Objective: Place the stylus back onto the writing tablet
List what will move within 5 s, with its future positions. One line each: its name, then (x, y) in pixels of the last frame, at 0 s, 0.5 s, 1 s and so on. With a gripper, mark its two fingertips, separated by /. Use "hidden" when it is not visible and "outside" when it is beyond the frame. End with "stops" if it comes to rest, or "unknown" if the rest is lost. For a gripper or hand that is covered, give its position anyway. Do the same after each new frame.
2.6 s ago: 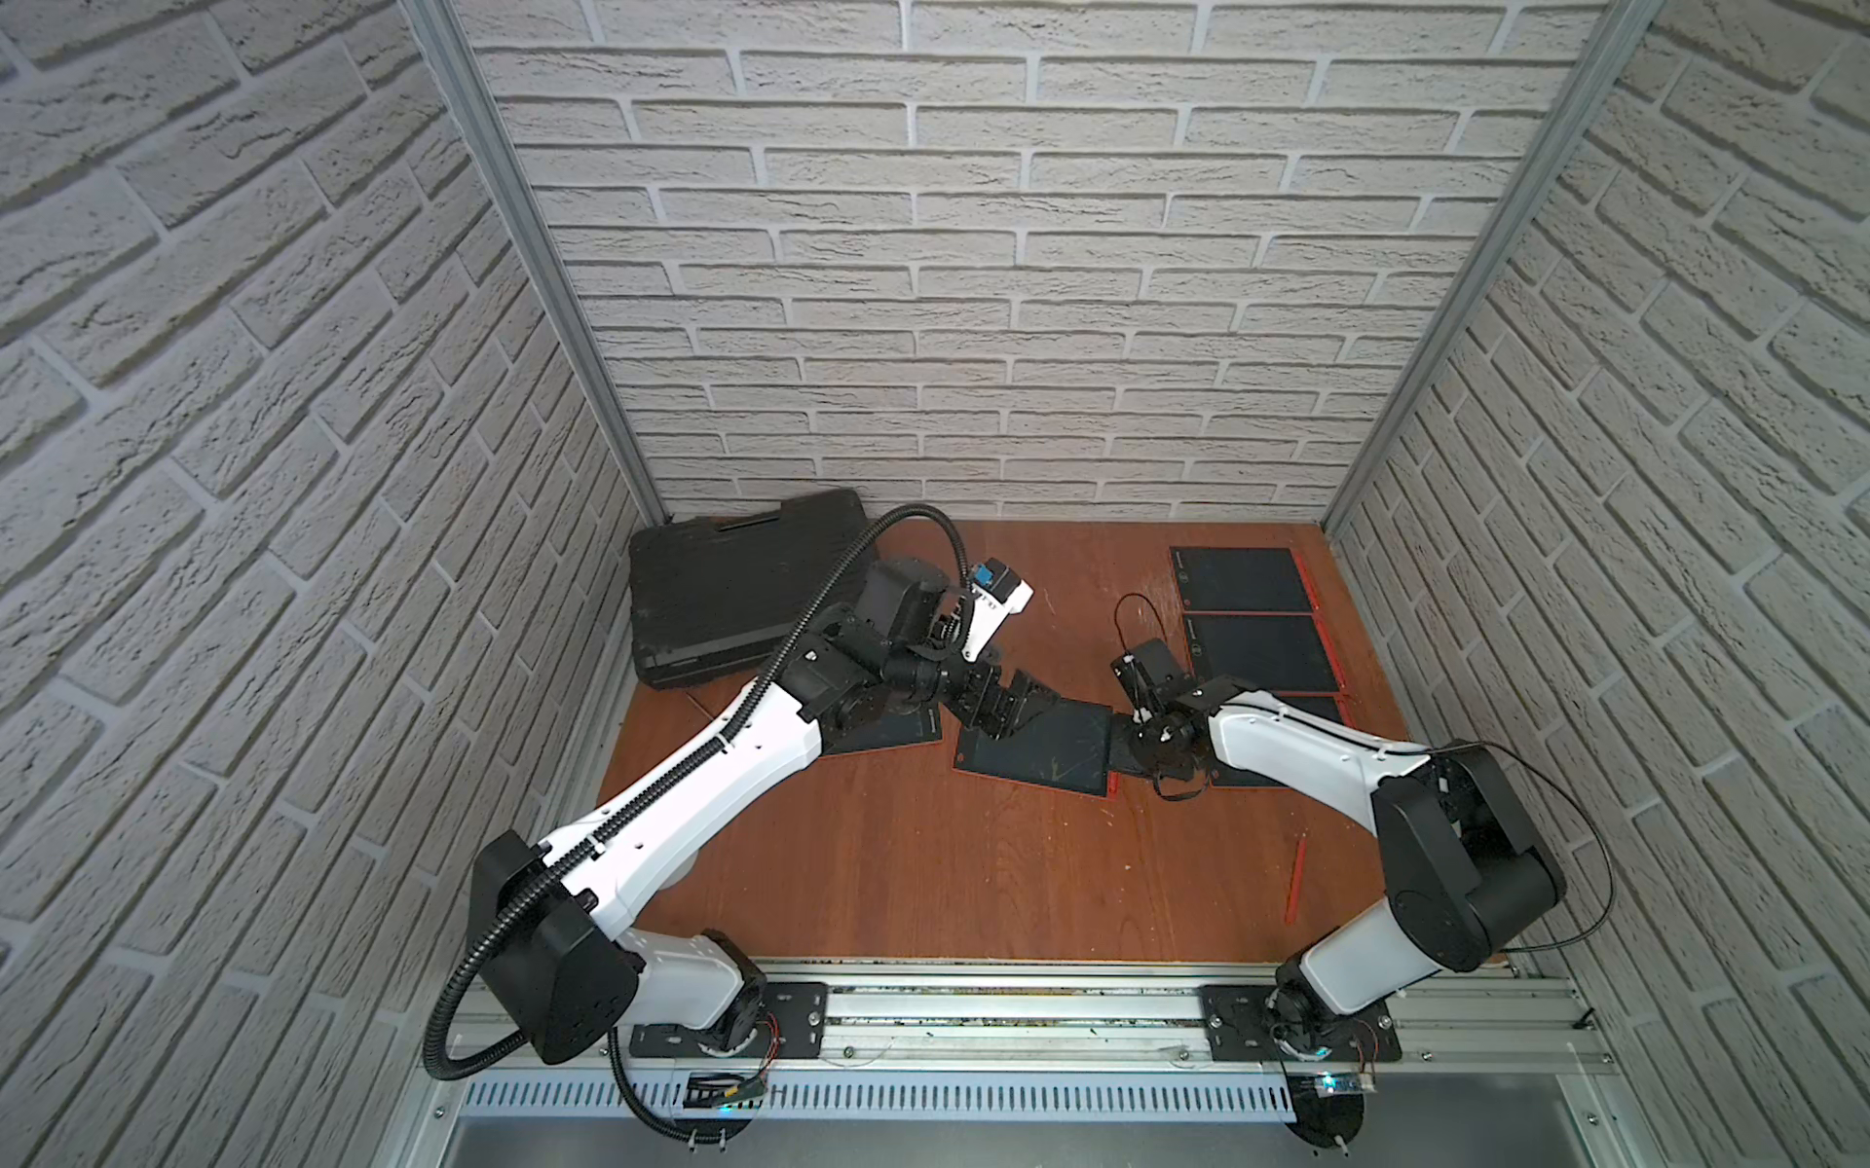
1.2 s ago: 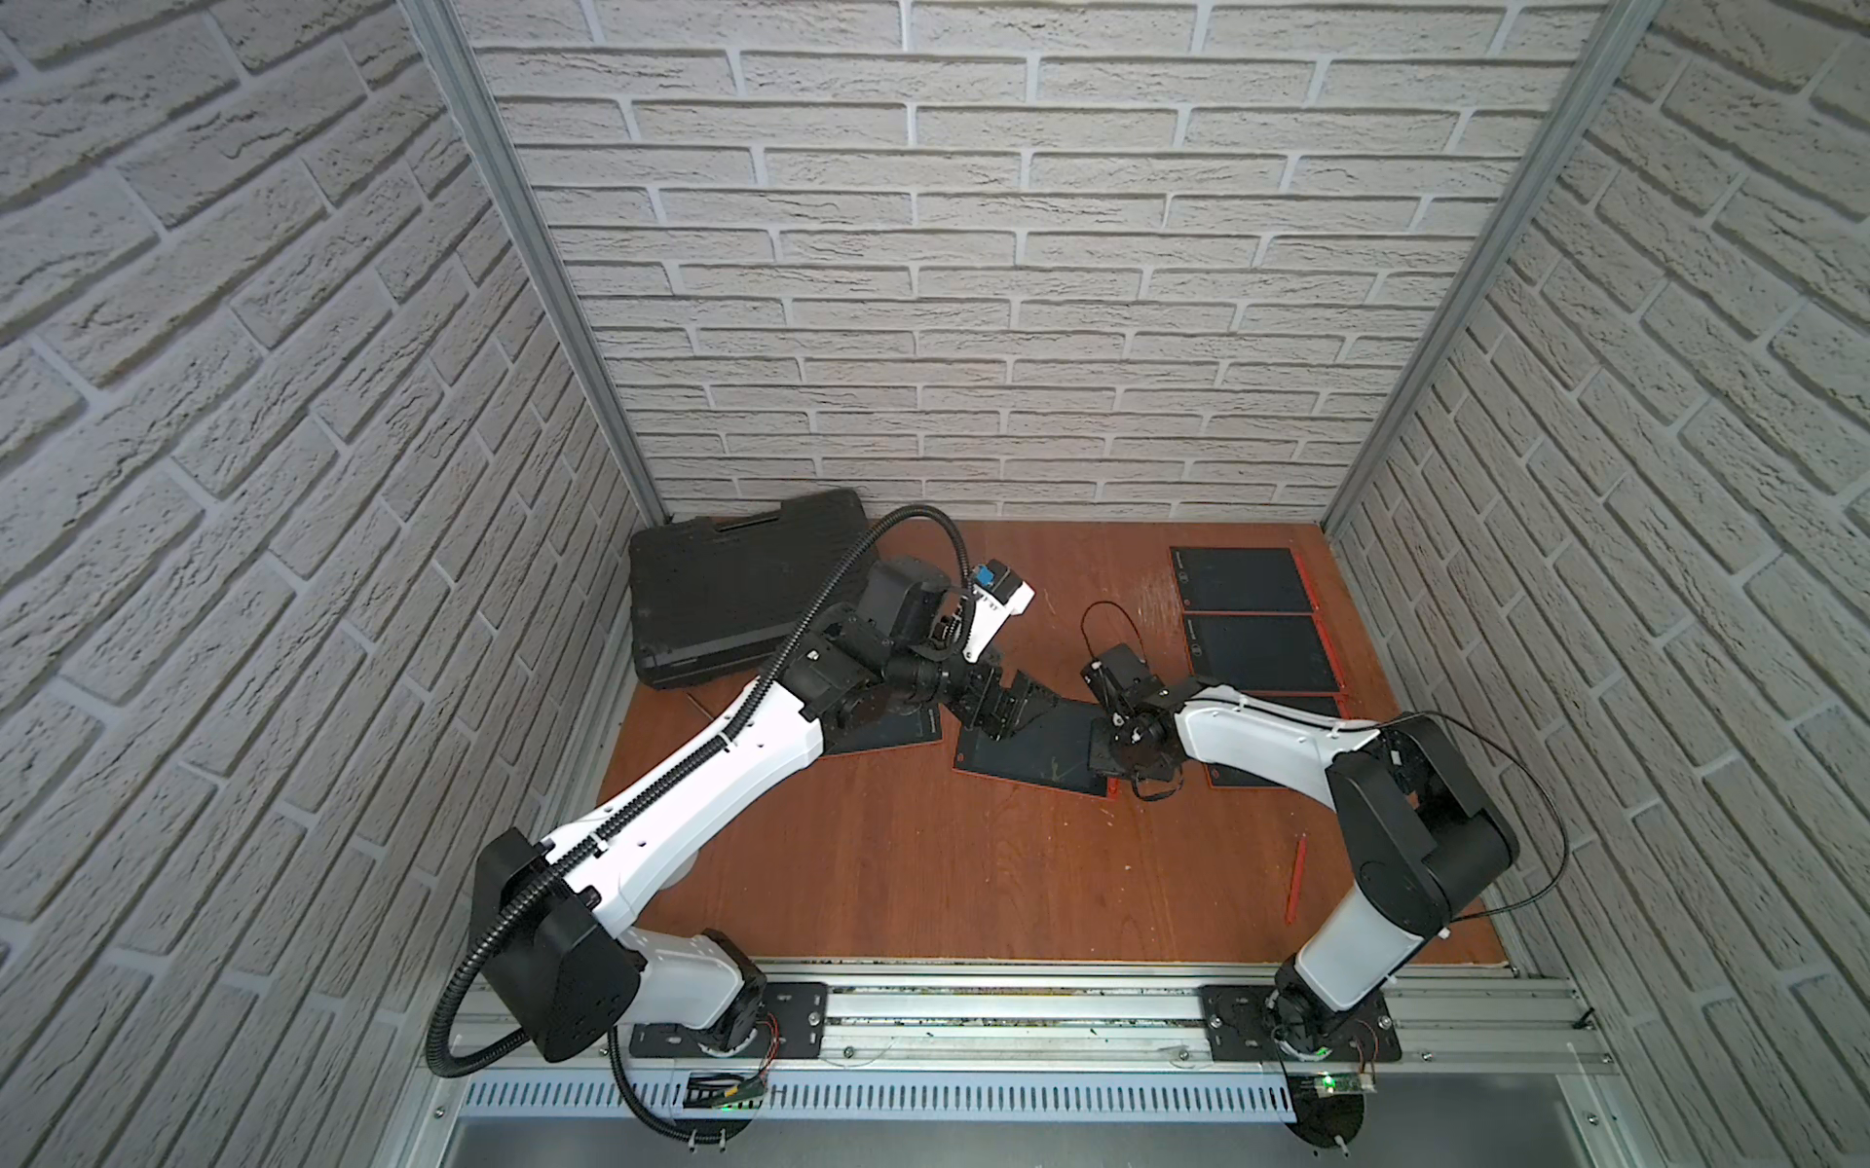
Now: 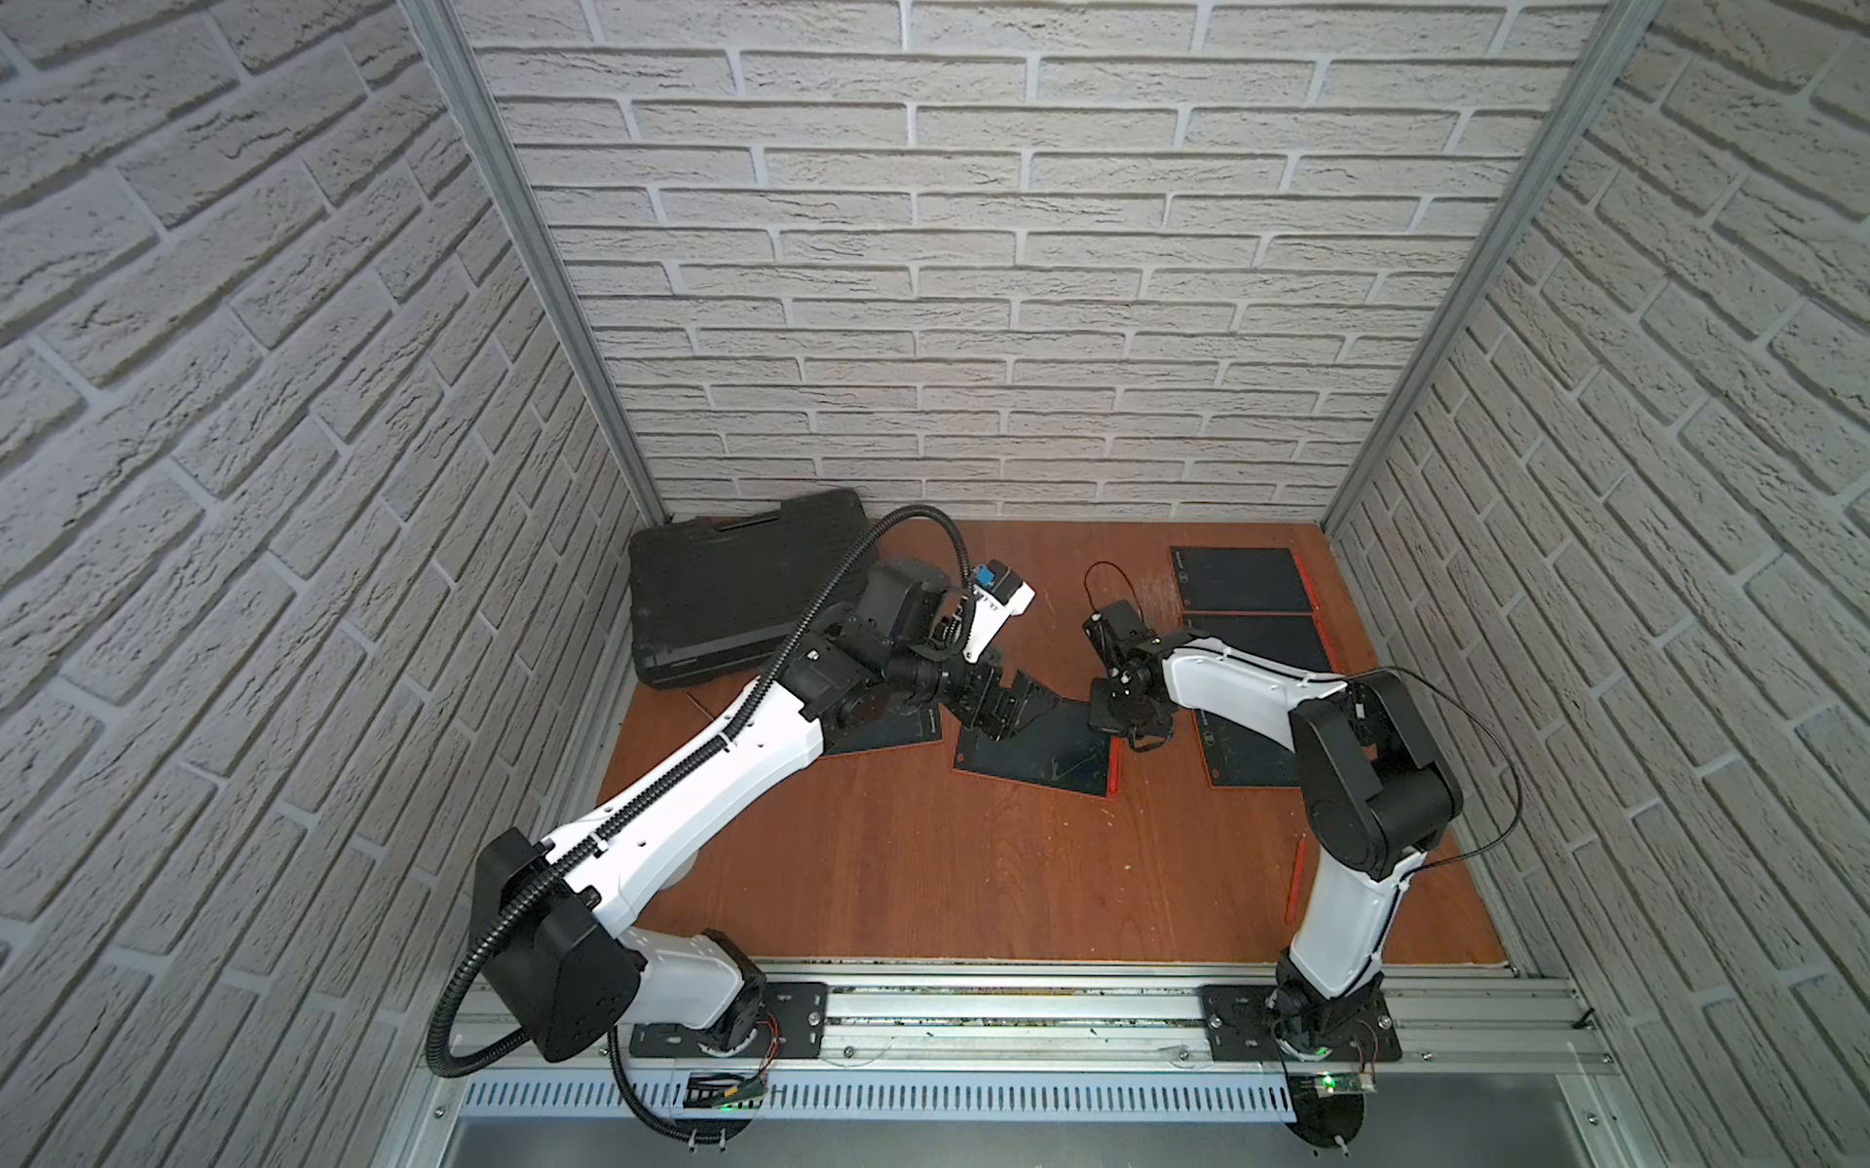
black writing tablet with red edge: (1037, 739) (1037, 739) (1037, 739) (1037, 739) (1037, 739) (1037, 739) (1037, 739) (1047, 726) (1072, 695) stops
robot's left gripper: (1003, 659)/(1054, 700) (1003, 659)/(1054, 700) (986, 651)/(1041, 691) (914, 713)/(980, 745) (886, 790)/(955, 825) (944, 807)/(1014, 827) (979, 804)/(1049, 816) (1002, 778)/(1071, 784) (1035, 731)/(1101, 725) (1028, 737)/(1093, 751) (1017, 737)/(1077, 769)
robot's right gripper: (1116, 726)/(1117, 726) (1118, 722)/(1119, 722) (1131, 702)/(1160, 704) (1164, 730)/(1233, 723) (1214, 776)/(1290, 764) (1225, 772)/(1307, 766) stops

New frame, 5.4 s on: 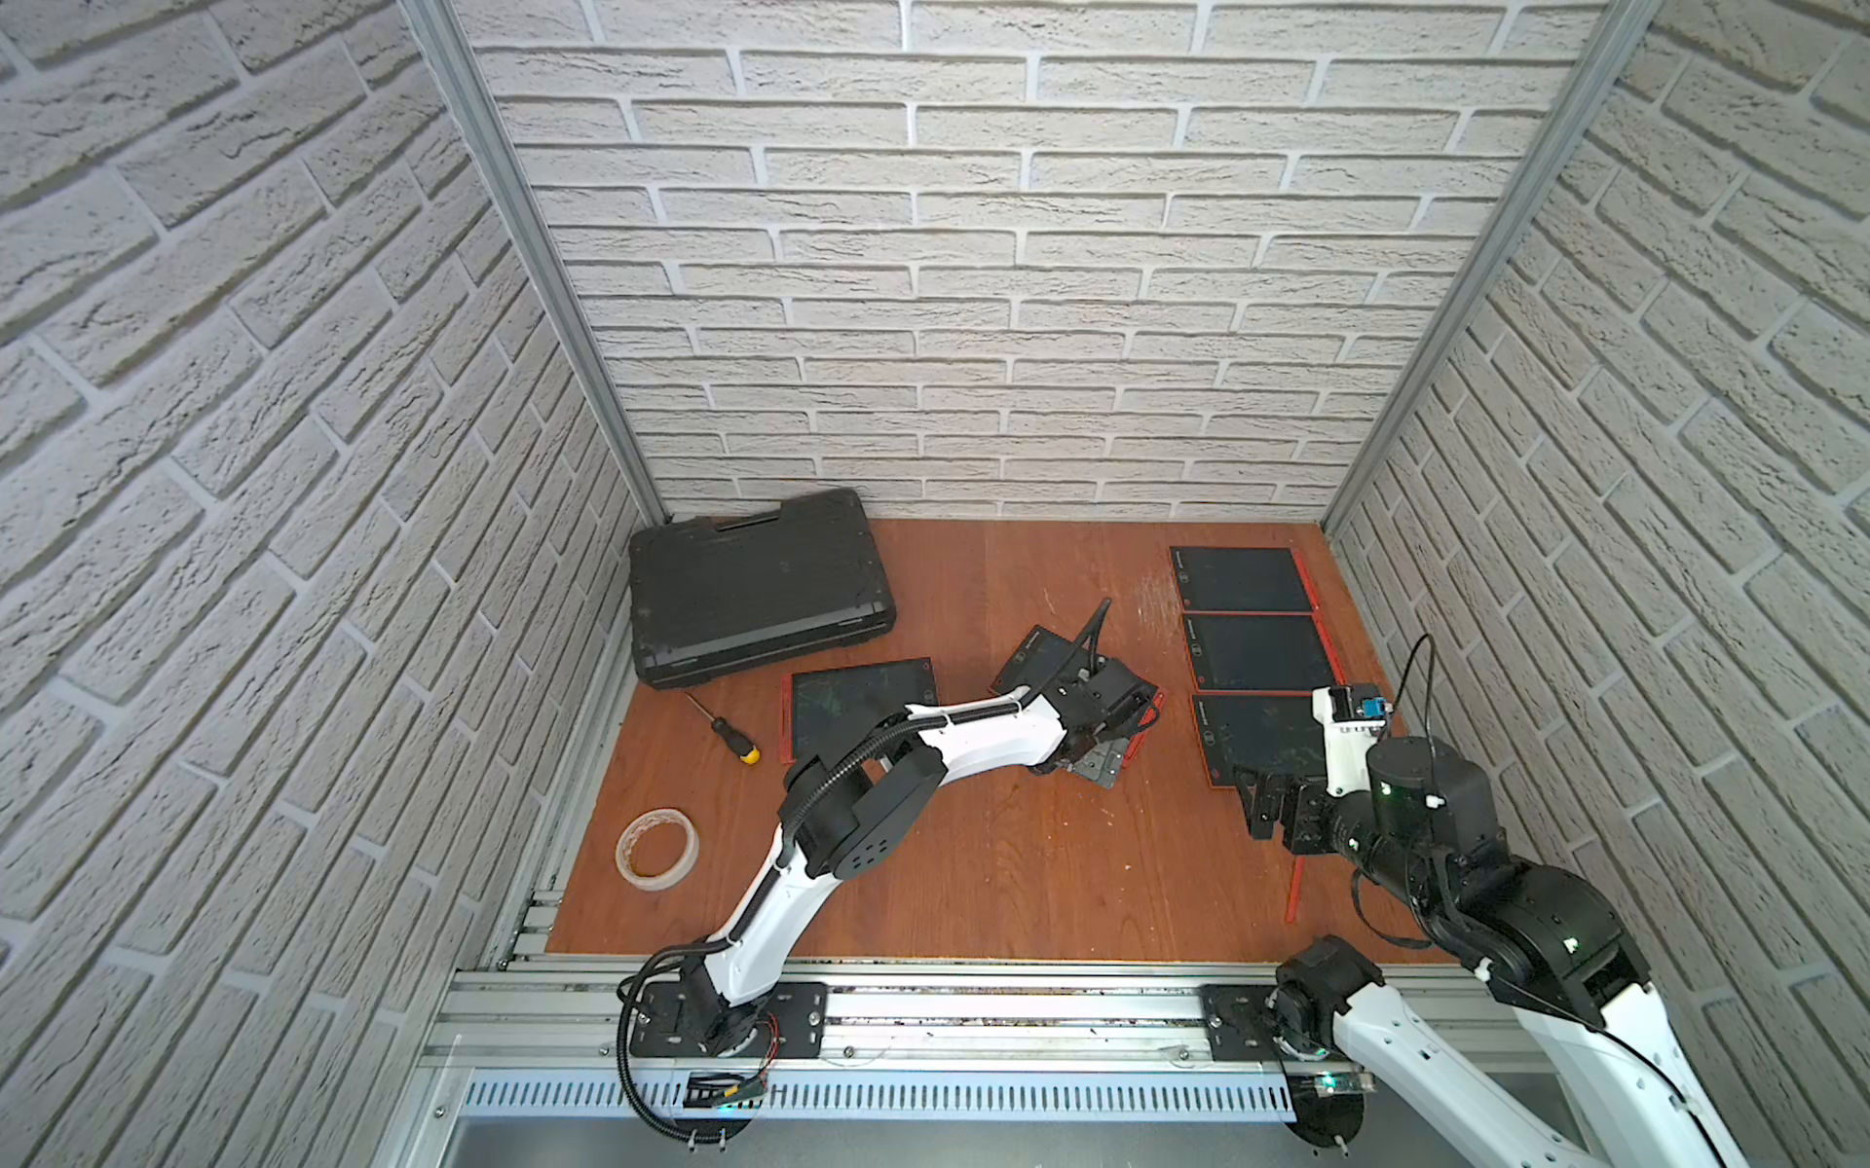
black writing tablet with red edge: (1072, 695) (1081, 663) (1096, 645) (1096, 645) (1097, 638) (1101, 618) stops
red stylus: (1137, 730) (1148, 689) (1157, 677) (1157, 676) (1159, 661) (1168, 616) stops
robot's left gripper: (1037, 731)/(1099, 759) (1051, 696)/(1115, 705) (1061, 677)/(1125, 674) (1092, 711)/(1155, 705) (1146, 707)/(1204, 695) (1155, 659)/(1204, 643) (1135, 679)/(1186, 670) (1044, 687)/(1109, 683) (907, 720)/(973, 715) (786, 731)/(854, 711) (765, 718)/(828, 693)

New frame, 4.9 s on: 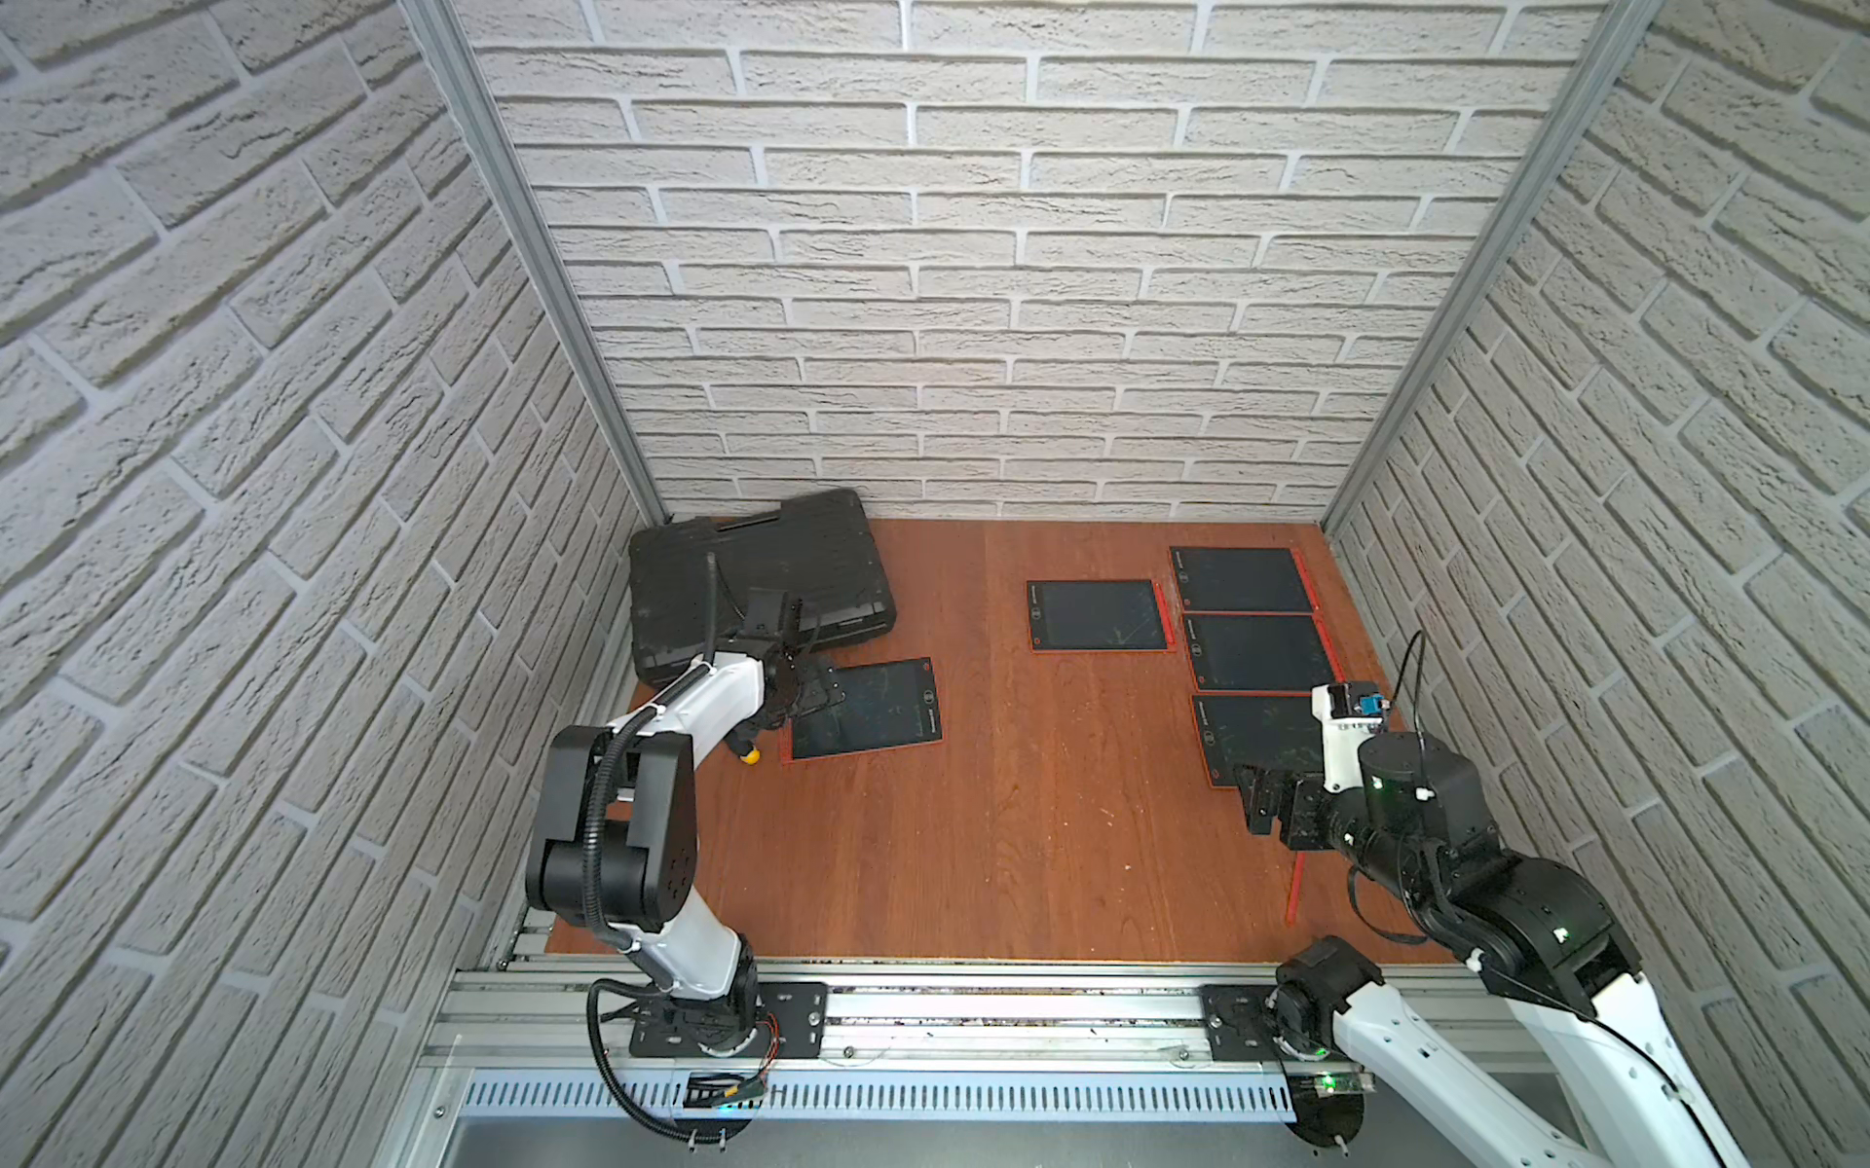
black writing tablet with red edge: (865, 707) (865, 707) (873, 705) (937, 711) (1007, 730) (1029, 735) (1044, 737) stops
robot's left gripper: (763, 718)/(828, 693) (785, 711)/(845, 687) (801, 698)/(860, 678) (873, 691)/(932, 681) (939, 719)/(999, 710) (974, 729)/(1036, 719) (986, 727)/(1048, 717) (991, 717)/(1055, 722) (1036, 684)/(1092, 708) (1031, 687)/(1090, 711) (1008, 686)/(1074, 706)
robot's right gripper: (1237, 765)/(1317, 766) (1236, 765)/(1317, 766) (1235, 764)/(1316, 765) (1235, 764)/(1316, 765) (1235, 764)/(1316, 765) (1235, 764)/(1316, 765) (1235, 764)/(1316, 765) (1238, 757)/(1309, 771) (1269, 780)/(1318, 808) (1291, 828)/(1324, 858) (1283, 844)/(1305, 870)

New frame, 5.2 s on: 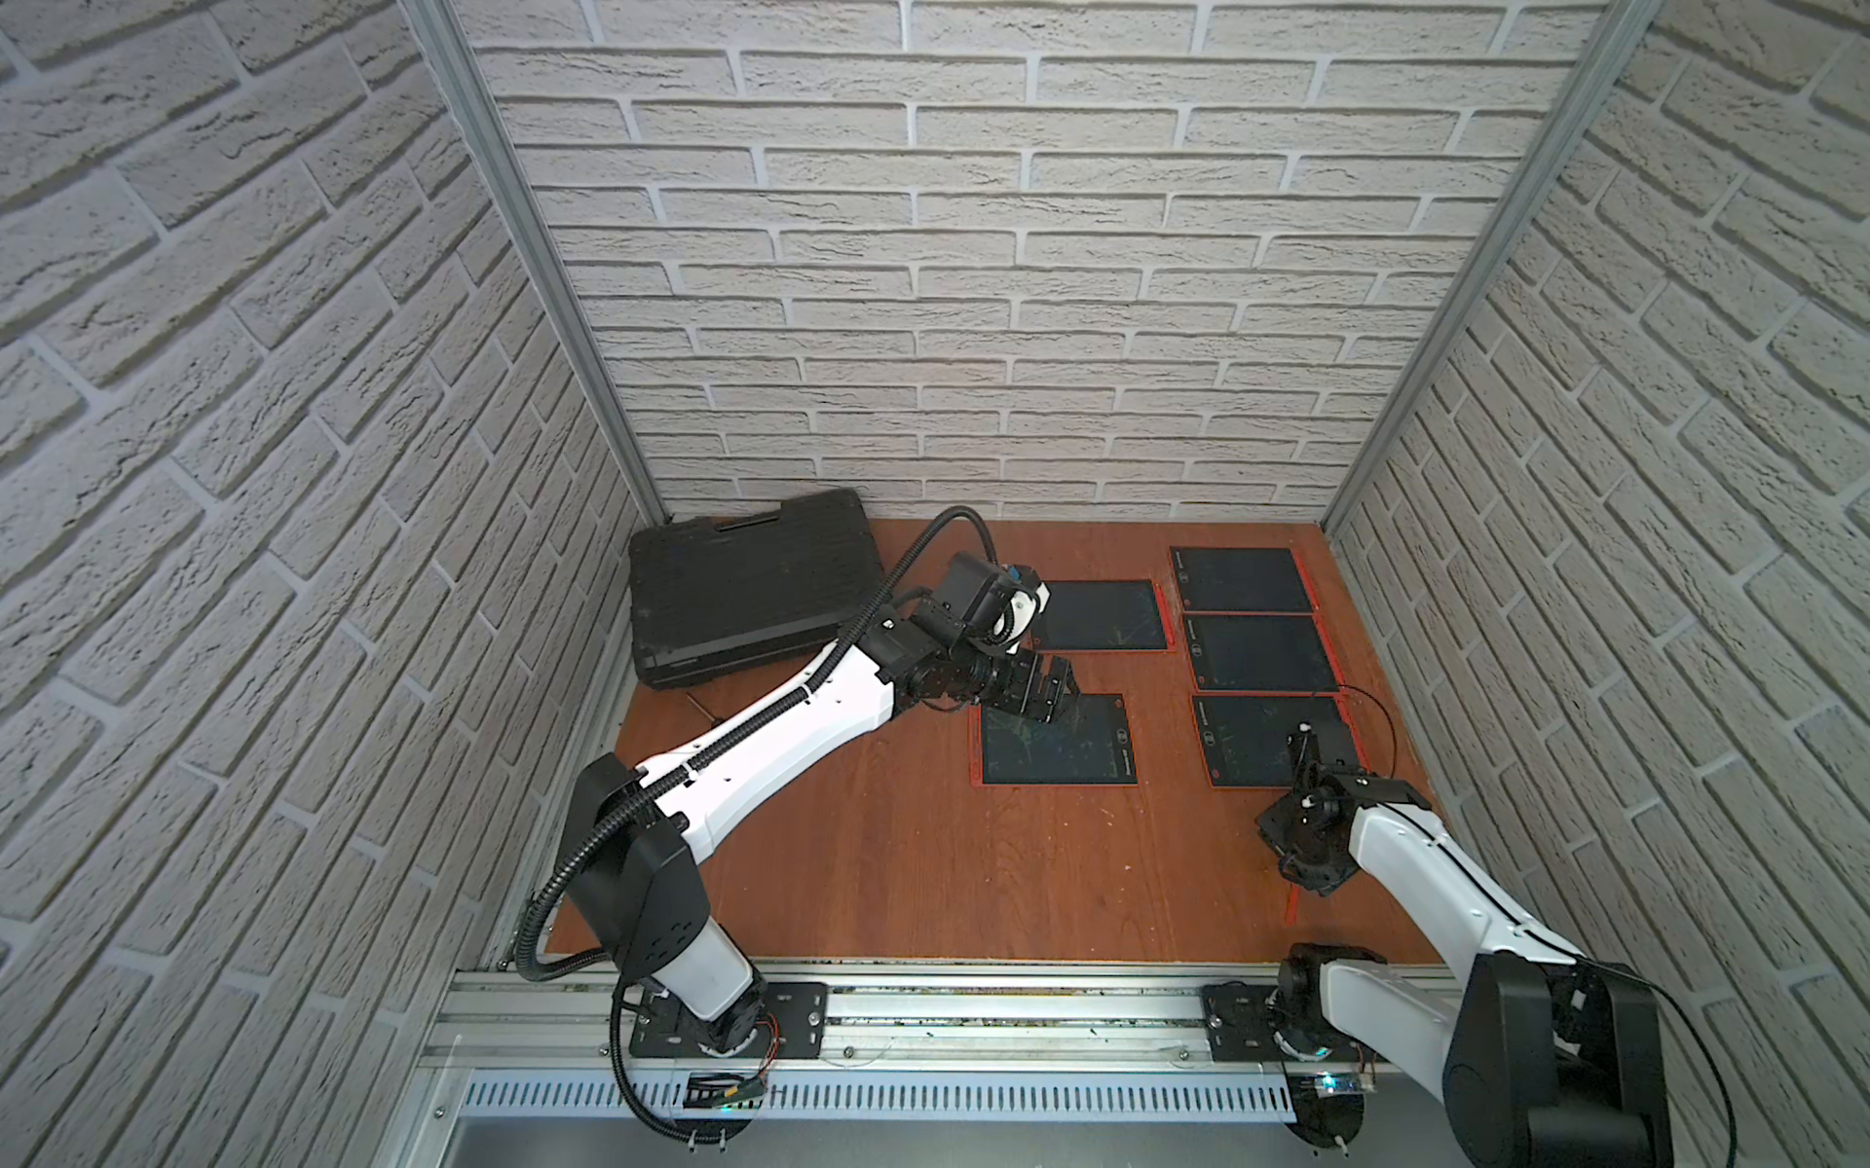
red stylus: (1294, 876) (1304, 876) (1305, 874) (1294, 863) (1246, 841) (1181, 824) (1119, 818) (1131, 836) stops
robot's left gripper: (1010, 680)/(1077, 698) (1011, 683)/(1078, 701) (1012, 686)/(1079, 704) (1016, 686)/(1082, 704) (1003, 655)/(1067, 672) (985, 612)/(1045, 624) (988, 623)/(1040, 639) (976, 604)/(1028, 625) stops
robot's right gripper: (1279, 843)/(1300, 867) (1288, 843)/(1308, 865) (1293, 860)/(1314, 884) (1285, 845)/(1297, 857) (1249, 826)/(1257, 831) (1187, 808)/(1195, 810) (1117, 804)/(1133, 806) (1131, 821)/(1147, 823) (1130, 831)/(1143, 834) (1136, 837)/(1143, 839) (1150, 839)/(1156, 840)

